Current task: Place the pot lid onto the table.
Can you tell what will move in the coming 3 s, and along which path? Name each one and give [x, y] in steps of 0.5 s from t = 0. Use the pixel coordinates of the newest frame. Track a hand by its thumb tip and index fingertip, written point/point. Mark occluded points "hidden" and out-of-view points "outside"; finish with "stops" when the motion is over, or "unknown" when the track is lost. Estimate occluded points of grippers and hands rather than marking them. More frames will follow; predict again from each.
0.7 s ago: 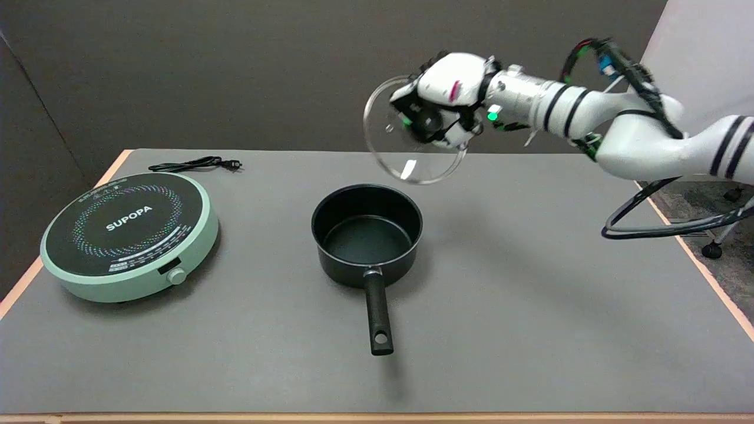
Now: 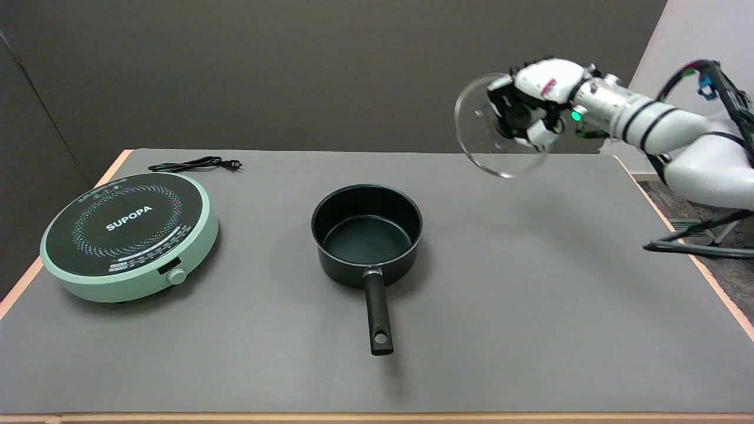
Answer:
glass pot lid with black knob: [503, 125] [548, 175] [549, 220] [546, 247] stops
white five-fingered robot hand: [524, 141]/[497, 115] [564, 184]/[537, 161] [564, 225]/[539, 203] [562, 248]/[536, 229] [547, 247]/[525, 211] [529, 240]/[512, 183] [518, 236]/[504, 166]

